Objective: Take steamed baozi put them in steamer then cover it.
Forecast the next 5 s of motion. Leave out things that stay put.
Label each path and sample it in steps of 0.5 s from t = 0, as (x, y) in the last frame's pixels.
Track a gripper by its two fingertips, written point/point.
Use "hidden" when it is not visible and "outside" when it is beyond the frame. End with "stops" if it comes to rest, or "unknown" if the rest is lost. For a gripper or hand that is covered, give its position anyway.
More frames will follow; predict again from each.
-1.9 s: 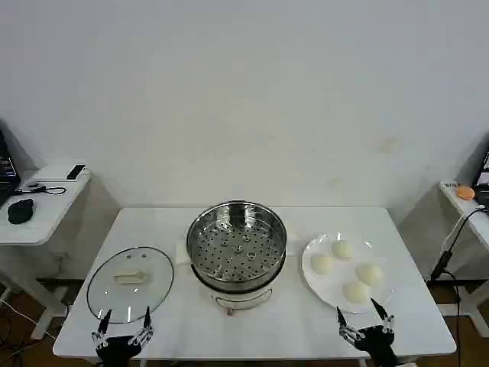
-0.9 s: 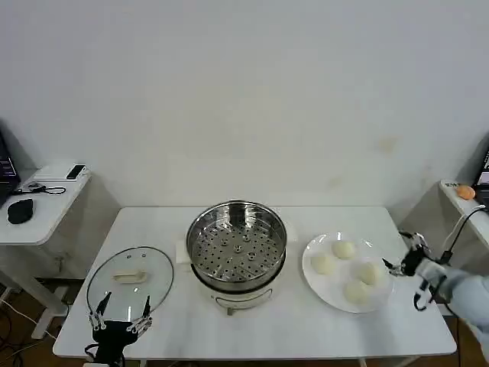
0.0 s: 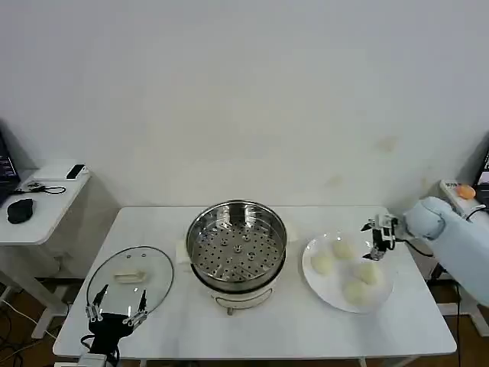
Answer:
white baozi: (344, 249) (344, 249) (344, 249) (344, 246) (342, 231) (316, 195) (267, 191) (246, 207) (234, 220) stops
robot's left gripper: (112, 282)/(145, 287) (107, 283)/(141, 287) (106, 284)/(140, 288) (106, 284)/(140, 288) (107, 282)/(141, 287) (105, 280)/(139, 284) (95, 280)/(130, 284) (89, 282)/(124, 285) (87, 283)/(122, 286) (88, 282)/(124, 285) (92, 279)/(127, 282)
robot's right gripper: (355, 257)/(353, 235) (347, 261)/(345, 240) (341, 261)/(340, 241) (344, 259)/(342, 242) (342, 233)/(340, 216) (303, 196)/(298, 177) (254, 211)/(242, 194) (246, 223)/(229, 211) (238, 234)/(220, 225) (243, 234)/(221, 223) (245, 218)/(224, 203)

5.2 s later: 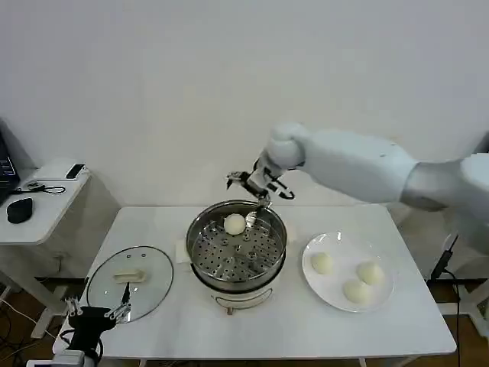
white baozi: (322, 263) (322, 263) (322, 263) (322, 263) (322, 262) (322, 261) (315, 252) (295, 230) (276, 209) (240, 220) (212, 241)
robot's left gripper: (94, 274)/(129, 278) (101, 267)/(136, 272) (102, 269)/(136, 274) (98, 270)/(133, 275) (98, 271)/(133, 276) (98, 273)/(133, 277) (99, 271)/(134, 276) (103, 267)/(138, 272) (103, 263)/(138, 268) (98, 260)/(133, 264) (97, 260)/(132, 264)
robot's right gripper: (257, 209)/(239, 191) (315, 228)/(303, 205) (332, 261)/(323, 238) (327, 276)/(319, 254) (324, 278)/(316, 256) (323, 274)/(318, 256) (329, 264)/(324, 247) (318, 234)/(313, 215) (272, 218)/(268, 198) (224, 239)/(221, 219) (209, 257)/(208, 237)

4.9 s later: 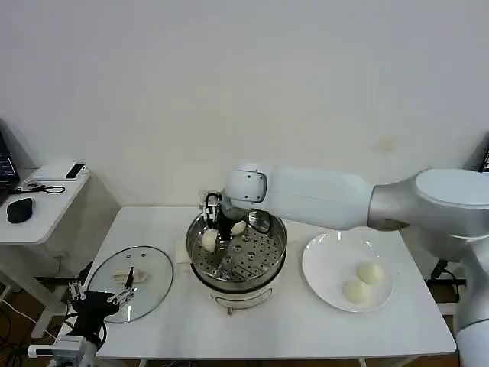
white baozi: (356, 291) (356, 291) (356, 291) (356, 291) (356, 291) (356, 291) (356, 291) (356, 291) (356, 291) (356, 279) (345, 245)
robot's left gripper: (97, 259)/(132, 264) (98, 260)/(133, 265) (99, 259)/(134, 264) (109, 257)/(144, 263) (118, 261)/(151, 267) (118, 264)/(151, 270) (114, 267)/(147, 272) (114, 267)/(147, 272) (115, 266)/(148, 271) (114, 264)/(147, 270) (114, 262)/(148, 267)
robot's right gripper: (209, 255)/(208, 236) (210, 259)/(209, 235) (224, 240)/(221, 216) (294, 241)/(286, 215) (353, 274)/(343, 248) (369, 302)/(358, 276) (364, 308)/(354, 283) (361, 307)/(353, 284) (357, 305)/(351, 286) (359, 294)/(353, 275) (346, 253)/(341, 235)

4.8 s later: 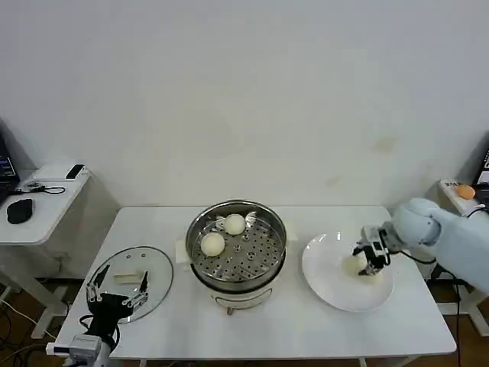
white baozi: (355, 264) (329, 216) (270, 208) (238, 244) (238, 258) (238, 266) stops
robot's left gripper: (113, 263)/(147, 269) (112, 261)/(146, 267) (107, 261)/(142, 267) (102, 264)/(137, 268) (101, 263)/(136, 268) (101, 263)/(136, 268) (103, 259)/(138, 264) (112, 254)/(146, 261) (116, 255)/(150, 262) (112, 257)/(146, 263) (110, 256)/(144, 263)
robot's right gripper: (354, 272)/(349, 254) (322, 224)/(317, 205) (267, 224)/(258, 206) (242, 260)/(228, 244) (243, 274)/(227, 261) (247, 273)/(225, 256) (258, 246)/(241, 224) (323, 246)/(313, 222) (369, 272)/(360, 247) (379, 286)/(371, 262) (376, 288)/(369, 265)

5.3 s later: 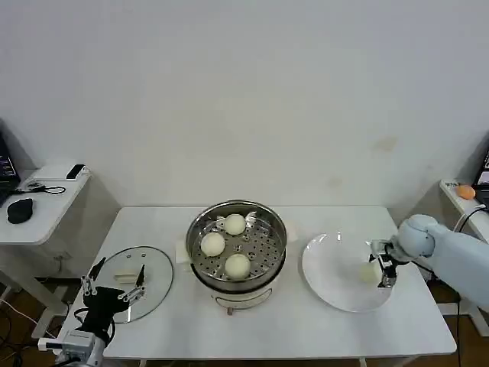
white baozi: (370, 273) (361, 253) (353, 233) (334, 214) (278, 204) (256, 222) (257, 235) (256, 237) stops
robot's right gripper: (374, 287)/(368, 266) (372, 284)/(368, 268) (370, 267)/(366, 250) (332, 218)/(329, 199) (272, 217)/(271, 198) (256, 236)/(255, 218) (255, 248)/(255, 230) (256, 251)/(256, 227) (254, 235)/(256, 210) (244, 212)/(256, 187) (286, 194)/(311, 179)

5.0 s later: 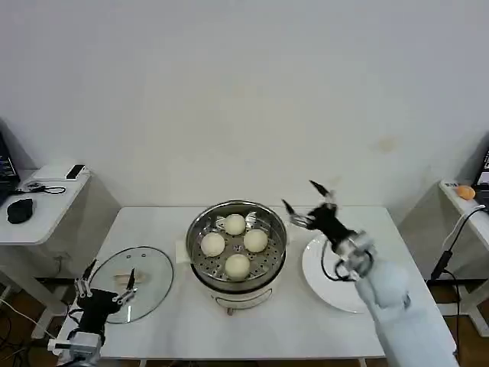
glass lid with cream handle: (130, 284) (130, 284) (130, 284) (130, 284) (130, 284) (127, 283) (115, 271) (94, 245) (131, 225) (175, 229) (209, 232)
robot's left gripper: (102, 259)/(136, 266) (101, 259)/(121, 275) (116, 264)/(123, 281) (124, 260)/(128, 277) (130, 261)/(130, 261) (128, 262)/(128, 262) (117, 254)/(117, 254) (92, 222)/(92, 222) (125, 197)/(125, 197) (176, 197)/(176, 197) (212, 204)/(212, 204)
robot's right gripper: (286, 194)/(311, 179) (344, 233)/(373, 228) (356, 257)/(386, 255) (361, 267)/(391, 265) (360, 271)/(390, 270) (357, 271)/(387, 270) (351, 270)/(381, 268) (347, 273)/(376, 269) (343, 274)/(372, 270) (338, 279)/(366, 274) (333, 279)/(360, 274)

